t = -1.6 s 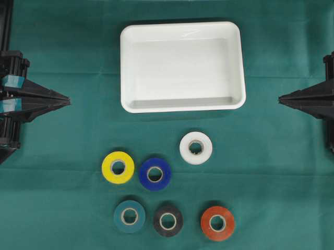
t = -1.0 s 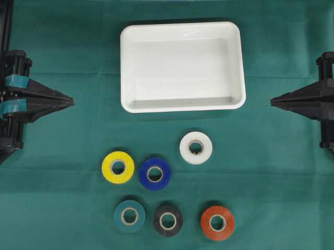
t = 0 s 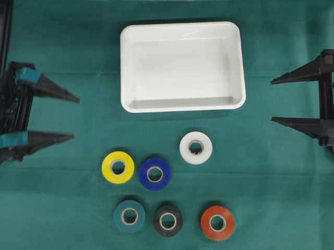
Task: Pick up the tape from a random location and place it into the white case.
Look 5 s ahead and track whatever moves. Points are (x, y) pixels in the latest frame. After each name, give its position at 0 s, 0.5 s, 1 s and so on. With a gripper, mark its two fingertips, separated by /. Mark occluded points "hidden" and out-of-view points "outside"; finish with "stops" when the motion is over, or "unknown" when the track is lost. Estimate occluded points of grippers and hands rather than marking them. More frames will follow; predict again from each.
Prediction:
robot's left gripper: (81, 97)/(73, 142) (78, 131)/(61, 177) (98, 138)/(82, 183) (170, 163)/(156, 210) (238, 184)/(226, 234) (253, 198)/(243, 248) (239, 195)/(236, 242) (238, 193)/(234, 239) (237, 193)/(234, 239) (234, 193)/(230, 237) (231, 195)/(228, 235)

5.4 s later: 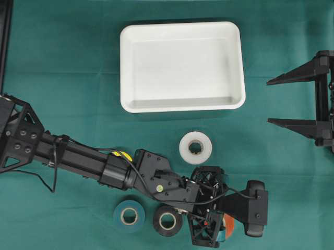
red tape roll: (218, 223) (218, 223) (213, 224) (215, 228) (218, 231) (222, 235) (224, 240) (227, 245) (223, 235) (217, 219) (209, 159)
robot's left gripper: (226, 196)/(223, 233) (221, 196)/(219, 231) (214, 212)/(213, 220) (213, 212)/(213, 220) (225, 217)/(224, 227) (226, 217)/(225, 228) (236, 224)/(234, 236) (235, 224)/(234, 236) (235, 224)/(233, 236) (227, 213)/(225, 224) (211, 137)/(212, 147)

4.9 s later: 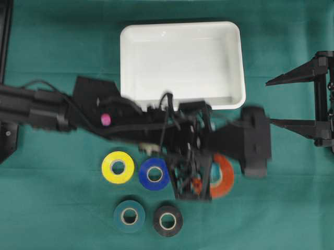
red tape roll: (211, 176) (203, 108) (194, 48) (187, 51) (179, 53) (179, 54) (178, 62) (177, 69) (176, 72) (176, 74) (175, 75)
robot's left gripper: (215, 155)/(215, 165) (207, 79)/(209, 88) (190, 27)/(194, 35) (173, 36)/(177, 44) (174, 36)/(178, 44) (174, 36)/(178, 44) (174, 46)/(178, 53) (172, 56)/(176, 63) (172, 58)/(175, 64) (164, 49)/(179, 76) (164, 45)/(179, 72)
robot's right gripper: (272, 124)/(269, 80) (271, 125)/(268, 81) (269, 125)/(266, 81) (269, 125)/(266, 81) (268, 125)/(265, 81) (268, 125)/(265, 81) (266, 125)/(263, 82) (265, 126)/(262, 83) stops

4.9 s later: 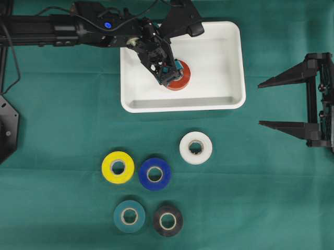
robot's left gripper: (164, 48)/(179, 74) (164, 31)/(181, 60) (175, 59)/(187, 91) (174, 79)/(183, 114) (153, 77)/(160, 115) (110, 73)/(114, 113) (87, 80)/(88, 121) (87, 81)/(87, 121) (87, 81)/(87, 121) (87, 81)/(87, 121) (89, 88)/(88, 128)
robot's right gripper: (263, 126)/(260, 83) (263, 126)/(260, 82) (263, 126)/(260, 82) (263, 126)/(260, 82) (263, 125)/(260, 81) (263, 126)/(260, 82) (263, 126)/(261, 83) (263, 129)/(260, 86) (270, 156)/(261, 113) (262, 158)/(253, 115) (224, 164)/(216, 121)

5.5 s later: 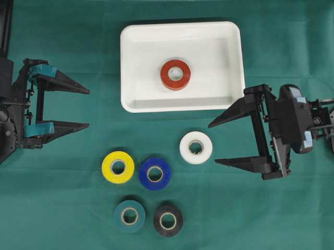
robot's right gripper: (218, 165)/(211, 122) (216, 165)/(213, 125) (210, 166)/(209, 128) (211, 167)/(209, 128) (210, 167)/(209, 128) (210, 168)/(209, 129) (204, 178)/(202, 141) (197, 182)/(196, 148) (195, 183)/(194, 150) (194, 174)/(193, 157) (194, 172)/(193, 158)

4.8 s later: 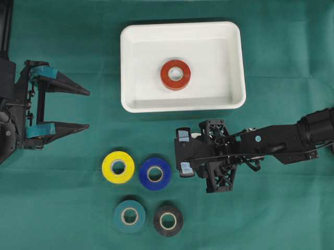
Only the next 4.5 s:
white tape roll: (196, 149) (200, 149) (205, 134) hidden (219, 118) (219, 118) hidden hidden (218, 40) (215, 38)
robot's right gripper: (193, 172)/(193, 158) (198, 170)/(198, 157) (204, 156)/(203, 141) (212, 144)/(211, 128) (217, 139)/(217, 122) (217, 139)/(217, 122) (216, 138)/(217, 121) (212, 117)/(213, 100) (209, 73)/(213, 57) (209, 51)/(213, 36)

